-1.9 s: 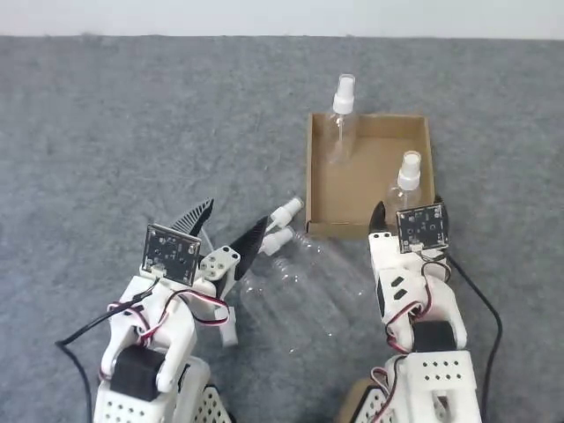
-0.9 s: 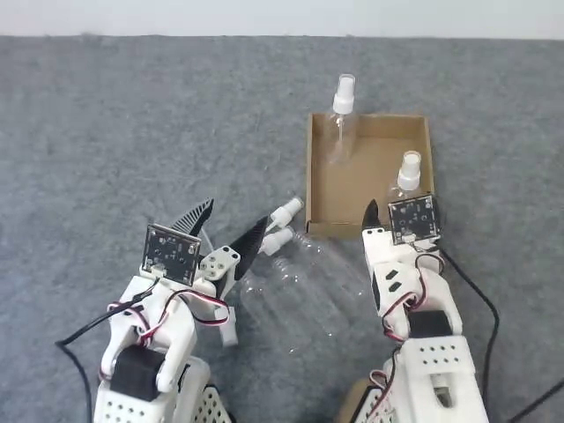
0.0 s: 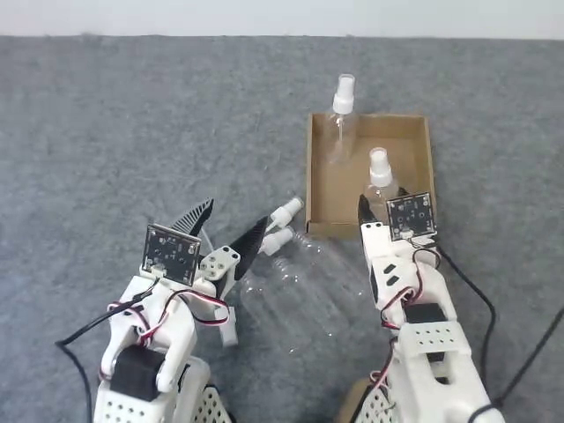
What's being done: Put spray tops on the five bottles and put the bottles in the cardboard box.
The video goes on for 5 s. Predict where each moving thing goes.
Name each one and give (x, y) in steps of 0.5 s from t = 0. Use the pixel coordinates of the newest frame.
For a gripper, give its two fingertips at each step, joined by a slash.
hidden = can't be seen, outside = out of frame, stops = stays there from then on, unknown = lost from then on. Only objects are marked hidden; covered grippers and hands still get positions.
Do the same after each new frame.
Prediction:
clear bottle with spray top: (382, 189) (404, 166) (407, 131) (409, 120) (407, 118) (408, 117) (413, 117) hidden hidden hidden (412, 117)
left gripper: (213, 199)/(268, 216) (213, 199)/(268, 216) (213, 199)/(268, 216) (213, 199)/(268, 216) (214, 200)/(268, 219) (214, 200)/(268, 219) (214, 200)/(268, 219) (213, 200)/(268, 219) (213, 201)/(267, 219) (209, 199)/(264, 216) (186, 198)/(242, 207)
right gripper: (362, 195)/(401, 187) (382, 165)/(422, 162) (386, 130)/(428, 128) (390, 119)/(429, 120) (389, 118)/(426, 118) (391, 116)/(428, 117) (394, 117)/(434, 119) (384, 122)/(429, 122) (374, 127)/(424, 124) (355, 152)/(405, 144) (306, 243)/(345, 220)

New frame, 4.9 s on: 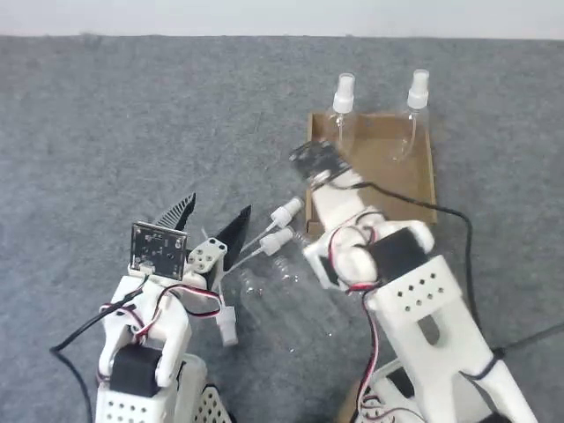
clear plastic bottle: (333, 268) hidden hidden hidden (333, 268) (339, 269) (375, 272) (424, 267) (492, 249) (519, 250) (519, 250)
left gripper: (195, 193)/(250, 205) (152, 217)/(210, 215) (150, 214)/(204, 214) (150, 214)/(205, 214) (151, 216)/(205, 216) (153, 215)/(206, 216) (162, 211)/(212, 215) (184, 205)/(227, 213) (225, 196)/(258, 209) (258, 190)/(286, 214) (274, 192)/(295, 211)
right gripper: (308, 236)/(348, 214) (298, 271)/(335, 244) (289, 287)/(325, 259) (292, 284)/(327, 257) (313, 275)/(344, 251) (327, 280)/(352, 260) (369, 288)/(394, 267) (421, 287)/(446, 267) (488, 274)/(515, 257) (508, 279)/(535, 261) (509, 277)/(536, 259)

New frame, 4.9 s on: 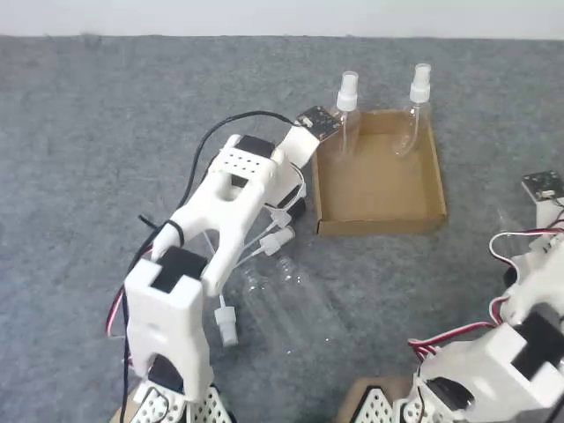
clear plastic bottle: (519, 250) (521, 249) (523, 249) hidden hidden hidden hidden (332, 240) (294, 236) (263, 252) (246, 250)
white spray top with tube: (273, 224) (258, 208) hidden hidden hidden hidden hidden (146, 174) (122, 167) (126, 152) (163, 146)
left gripper: (276, 193)/(300, 213) (267, 190)/(279, 202) (252, 160)/(266, 168) (211, 190)/(228, 195) (195, 206)/(214, 209) (182, 194)/(202, 196) (158, 171)/(182, 171) (135, 148)/(163, 146) (103, 138)/(131, 132) (103, 124)/(132, 115) (142, 116)/(170, 108)
right gripper: (509, 277)/(536, 259) (510, 276)/(537, 258) (511, 276)/(538, 258) (505, 239)/(533, 224) (500, 227)/(528, 212) (458, 232)/(486, 215) (390, 237)/(419, 218) (322, 243)/(352, 221) (264, 243)/(294, 218) (221, 256)/(252, 226) (209, 256)/(238, 226)

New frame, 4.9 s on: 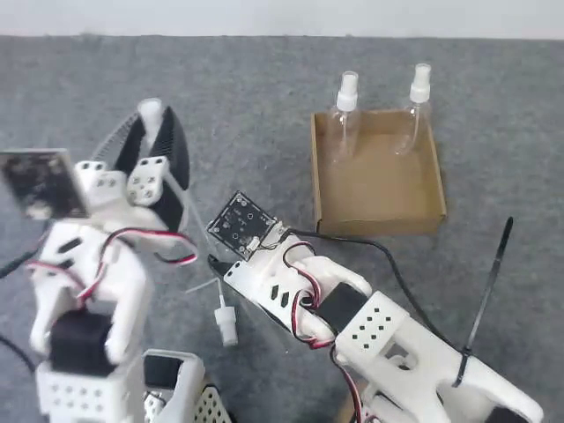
clear plastic bottle: (246, 250) (245, 250) (244, 250) (249, 233) (246, 229) (246, 229) (253, 222) (271, 204) (260, 199) (248, 195) (263, 187)
white spray top with tube: (161, 145) (171, 150) (181, 154) (206, 162) (211, 185) hidden hidden (248, 148) (246, 148) (245, 148) (269, 148)
left gripper: (140, 115)/(168, 107) (152, 122)/(179, 115) (164, 130)/(189, 124) (191, 139)/(218, 135) (182, 125)/(222, 126) (199, 137)/(227, 140) (196, 152)/(223, 156) (160, 170)/(207, 173) (186, 181)/(230, 188) (211, 192)/(253, 203) (214, 191)/(255, 201)
right gripper: (209, 256)/(238, 226) (208, 256)/(238, 226) (206, 256)/(237, 226) (213, 232)/(234, 190) (208, 226)/(237, 194) (209, 227)/(238, 194) (217, 216)/(249, 186) (235, 188)/(274, 164) (226, 184)/(268, 161) (216, 180)/(261, 157) (234, 174)/(280, 156)

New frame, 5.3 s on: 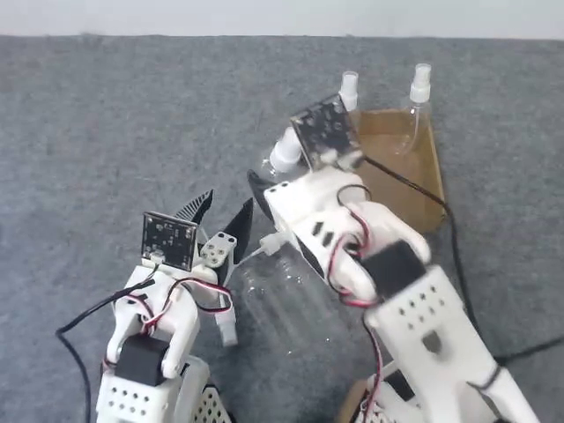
clear plastic bottle: (277, 182) (309, 175) (342, 167) (358, 163) (351, 165) (351, 165) hidden hidden hidden (345, 168) (345, 168)
white spray top with tube: (287, 148) hidden hidden hidden hidden hidden hidden hidden hidden (350, 132) (350, 132)
right gripper: (248, 171)/(295, 155) (283, 163)/(327, 151) (318, 155)/(360, 146) (337, 152)/(376, 145) (333, 157)/(370, 149) (332, 157)/(372, 149) (328, 160)/(372, 150) (324, 165)/(373, 152) (329, 153)/(379, 141) (302, 206)/(346, 188) (286, 268)/(324, 245)

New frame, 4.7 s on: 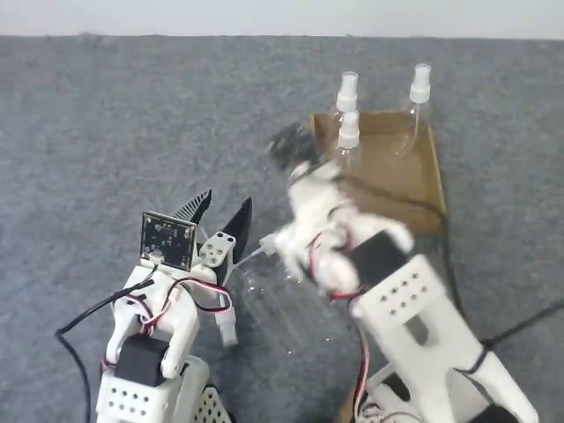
clear plastic bottle: (310, 301) (310, 301) (316, 300) (324, 297) hidden hidden hidden hidden hidden hidden hidden
clear plastic bottle: (272, 313) (272, 313) (276, 310) (285, 305) (293, 302) (298, 301) stops
white spray top with tube: (263, 249) (263, 249) (263, 249) (263, 249) (263, 249) (261, 246) (256, 237) (251, 228) (248, 224) (244, 225) hidden
left gripper: (211, 189)/(251, 197) (211, 189)/(251, 197) (211, 189)/(251, 197) (214, 192)/(252, 203) (221, 202)/(254, 217) (229, 206)/(257, 223) (236, 202)/(259, 217) (243, 198)/(262, 212) (248, 196)/(264, 209) (251, 204)/(265, 217) (237, 173)/(252, 183)
right gripper: (282, 245)/(322, 222) (288, 284)/(326, 260) (298, 304)/(331, 284) (315, 293)/(343, 279) (334, 276)/(362, 261) (366, 266)/(394, 252) (418, 266)/(447, 253) (470, 267)/(500, 255) (508, 258)/(538, 246) (510, 249)/(540, 236) (511, 242)/(540, 230)

